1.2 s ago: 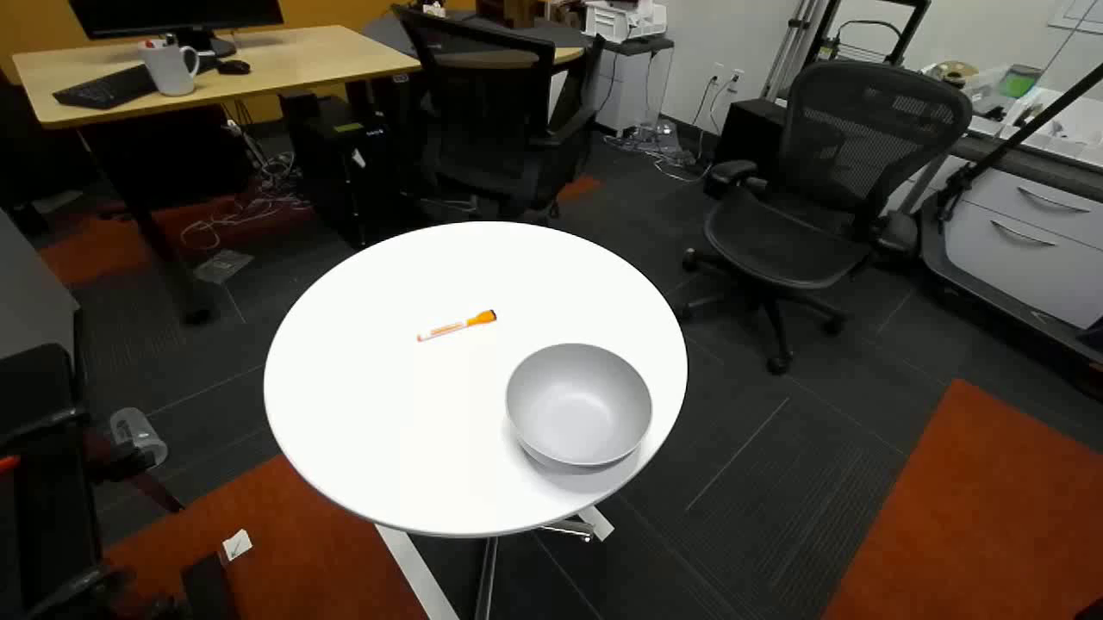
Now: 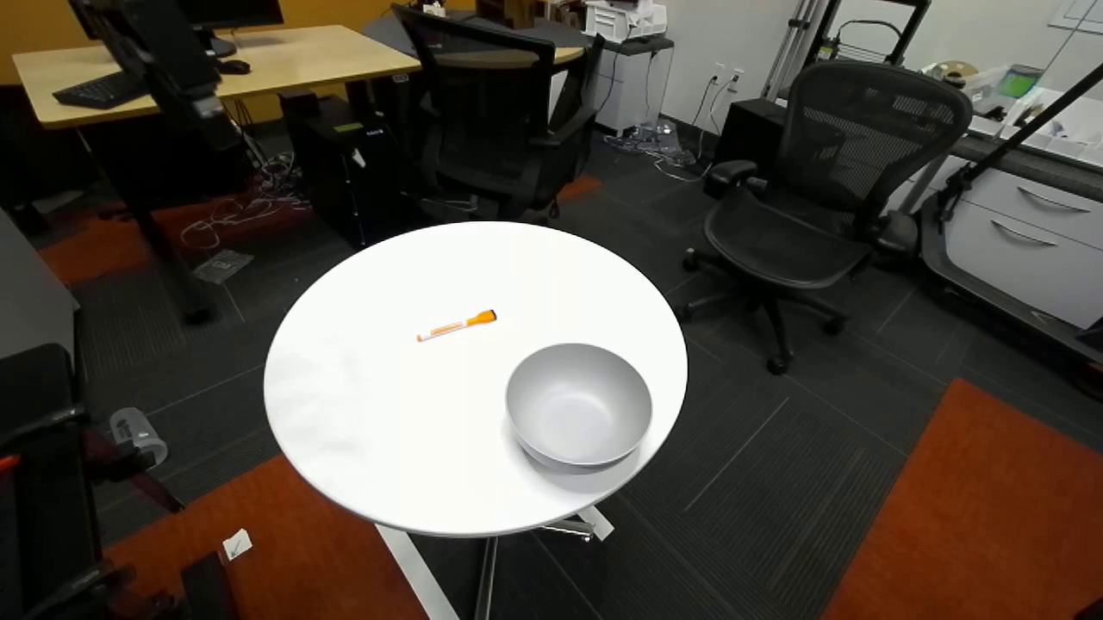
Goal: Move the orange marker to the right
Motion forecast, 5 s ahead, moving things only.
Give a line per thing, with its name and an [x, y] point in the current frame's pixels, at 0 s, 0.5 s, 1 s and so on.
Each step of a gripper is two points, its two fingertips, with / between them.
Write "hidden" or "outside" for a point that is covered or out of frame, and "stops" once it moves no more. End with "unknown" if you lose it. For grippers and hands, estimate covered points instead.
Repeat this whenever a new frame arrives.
orange marker: [458, 325] [458, 325] [458, 325] [458, 325] [458, 325] [458, 325] [458, 325] [458, 325] [458, 325] [424, 321] [380, 320]
gripper: [229, 140]/[190, 124] [341, 183]/[301, 160] [420, 237]/[385, 209] [451, 269]/[419, 239] [469, 298]/[442, 264] [477, 317]/[452, 282] [473, 331]/[449, 295] [468, 332]/[456, 312] [464, 326]/[462, 321] [458, 307]/[456, 303] [378, 321]/[378, 316]

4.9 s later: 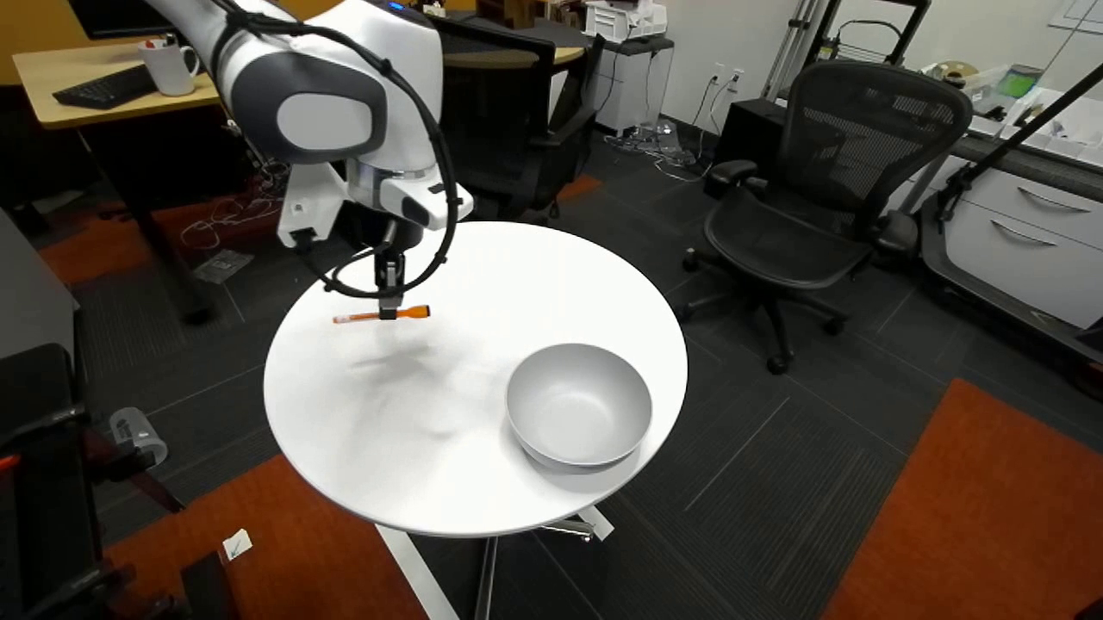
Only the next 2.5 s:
orange marker: [383, 315] [359, 351] [336, 387] [341, 398] [346, 408] [350, 415]
gripper: [391, 316]/[390, 311] [331, 359]/[334, 352] [334, 389]/[338, 382] [340, 390]/[351, 374] [314, 396]/[347, 349] [305, 399]/[344, 344]

